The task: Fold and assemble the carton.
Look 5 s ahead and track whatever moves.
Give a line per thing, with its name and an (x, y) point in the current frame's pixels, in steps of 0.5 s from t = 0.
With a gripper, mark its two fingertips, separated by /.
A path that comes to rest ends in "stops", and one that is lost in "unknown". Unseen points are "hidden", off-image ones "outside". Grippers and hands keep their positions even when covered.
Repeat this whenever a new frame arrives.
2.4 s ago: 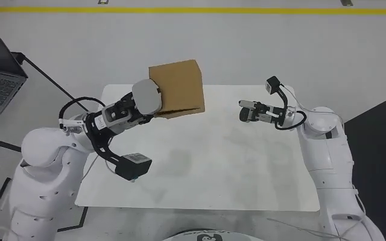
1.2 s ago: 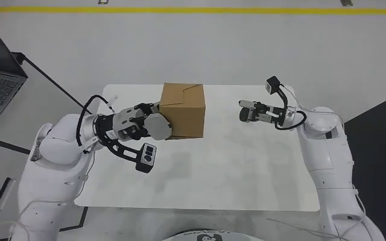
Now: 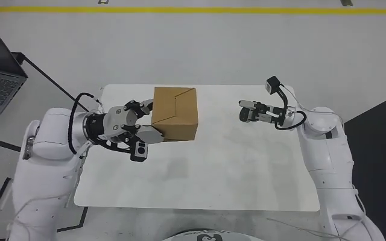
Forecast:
brown cardboard carton: (175, 114) (176, 100) (159, 74) (153, 69) (158, 77) (163, 85) (167, 94) (171, 106) (177, 120) (184, 134) (190, 143)
robot's left gripper: (164, 133)/(165, 103) (167, 113)/(168, 94) (151, 80)/(156, 84) (143, 69)/(153, 82) (140, 66)/(154, 84) (146, 68)/(160, 90) (159, 88)/(170, 111) (162, 103)/(170, 125) (168, 113)/(174, 134) (174, 124)/(178, 145) (189, 141)/(190, 162)

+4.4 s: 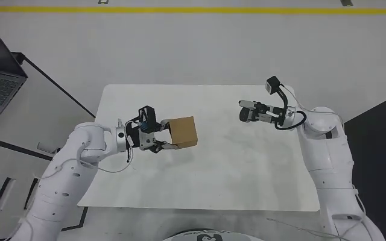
brown cardboard carton: (183, 133) (189, 141) (195, 150) (199, 152) (201, 150) (203, 148) (198, 143) (197, 145) (199, 148) stops
robot's left gripper: (174, 124)/(178, 145) (188, 139)/(190, 160) (189, 144)/(190, 163) (194, 142)/(195, 161) (195, 144)/(196, 163) (197, 139)/(197, 156) (192, 135)/(194, 152) (191, 137)/(192, 154) (193, 140)/(194, 157) (193, 142)/(193, 158) (187, 131)/(188, 161)

